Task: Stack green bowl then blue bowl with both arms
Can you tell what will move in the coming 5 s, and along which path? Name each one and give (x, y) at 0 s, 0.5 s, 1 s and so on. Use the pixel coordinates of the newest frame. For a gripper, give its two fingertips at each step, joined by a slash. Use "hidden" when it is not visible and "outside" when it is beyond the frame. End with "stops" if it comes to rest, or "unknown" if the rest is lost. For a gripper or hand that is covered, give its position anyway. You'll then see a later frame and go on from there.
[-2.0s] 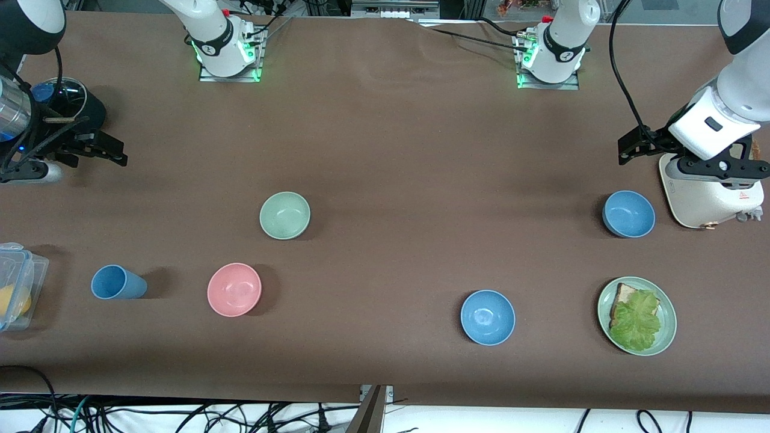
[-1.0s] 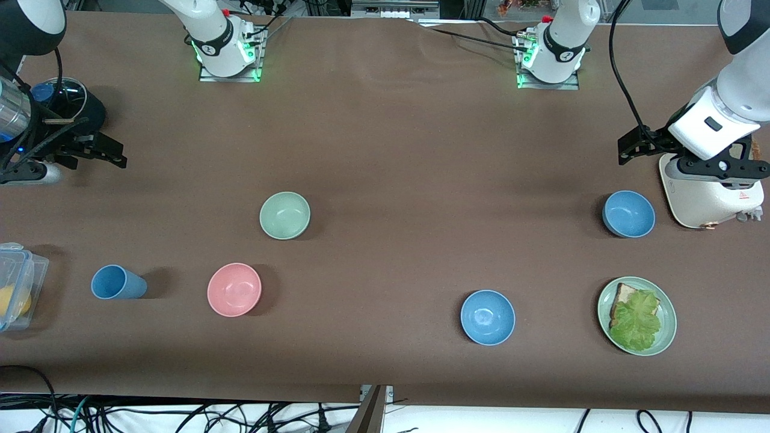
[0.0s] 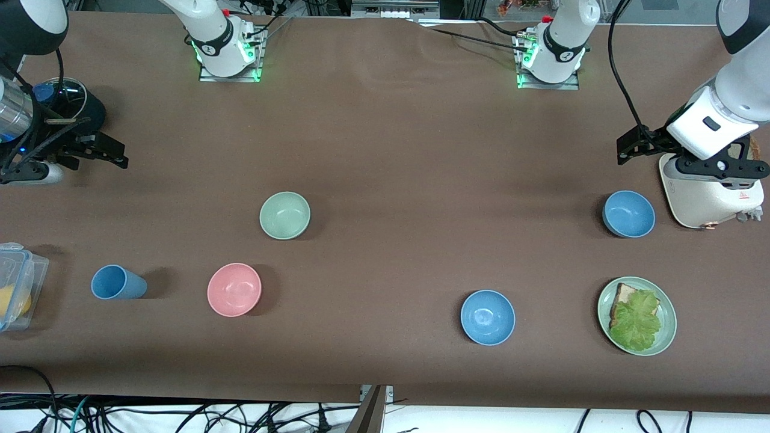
green bowl: (285, 215) (285, 215) (285, 215) (285, 215) (285, 215) (285, 215) (285, 215) (285, 215) (285, 215) (302, 215) (347, 213)
robot's right gripper: (80, 166)/(125, 164) (84, 167)/(129, 164) (86, 169)/(131, 166) (84, 171)/(129, 169) (83, 171)/(128, 169) (111, 176)/(154, 173) (190, 191)/(227, 189) (241, 209)/(273, 208) (246, 212)/(273, 212) (256, 214)/(269, 214) (286, 212)/(287, 212)

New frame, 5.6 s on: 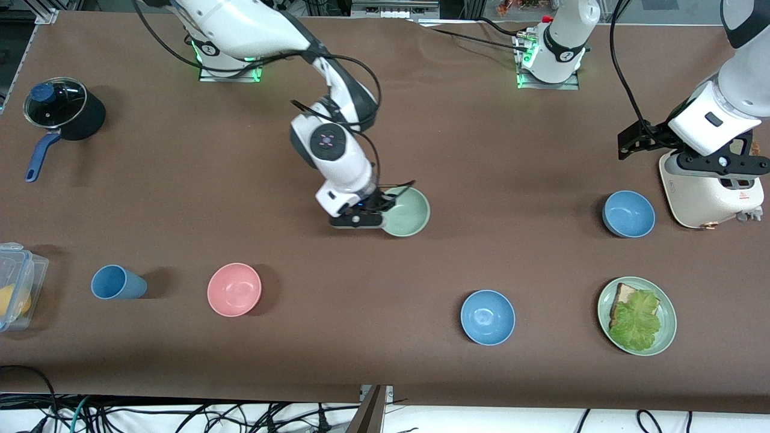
green bowl: (404, 212) (412, 220) (419, 226) stops
blue bowl: (628, 214) (628, 214) (628, 214) (628, 214) (628, 214) (628, 214) (628, 214) (628, 214) (628, 213) (617, 208) (564, 198)
robot's left gripper: (622, 155)/(669, 158) (622, 155)/(669, 158) (622, 155)/(670, 158) (622, 155)/(670, 158) (633, 174)/(677, 178) (665, 206)/(704, 215) (648, 214)/(681, 222) (635, 217)/(665, 230) (644, 224)/(652, 228) (645, 220)/(647, 221) (585, 213)/(587, 214)
robot's right gripper: (375, 212)/(376, 212) (396, 222)/(397, 222) (388, 232)/(398, 232) (346, 237)/(381, 240) (204, 213)/(246, 216) (124, 142)/(169, 143) (119, 148)/(164, 149) (105, 152)/(150, 153) (110, 159)/(154, 157) stops

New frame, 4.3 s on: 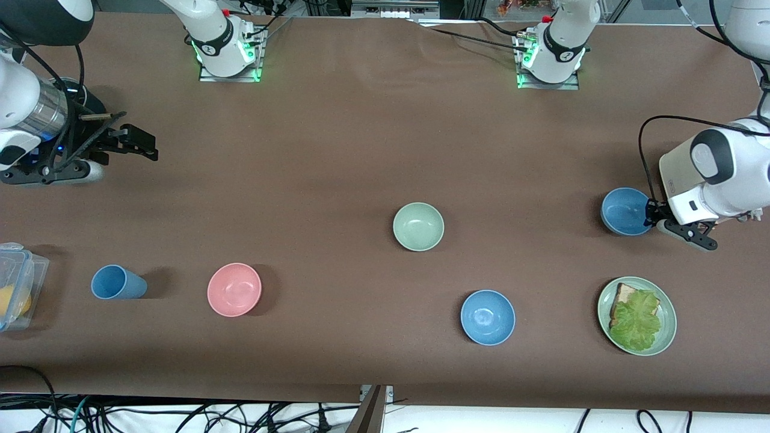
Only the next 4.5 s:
blue bowl: (627, 212) (601, 201) (499, 195) (424, 214) (418, 221) stops
robot's left gripper: (647, 223)/(648, 224) (622, 217)/(623, 218) (514, 207)/(515, 208) (447, 225)/(449, 225) (439, 229)/(441, 229) (437, 235)/(460, 243) (505, 209)/(547, 218) (628, 189)/(674, 186) (638, 178)/(686, 180) (643, 179)/(691, 180)

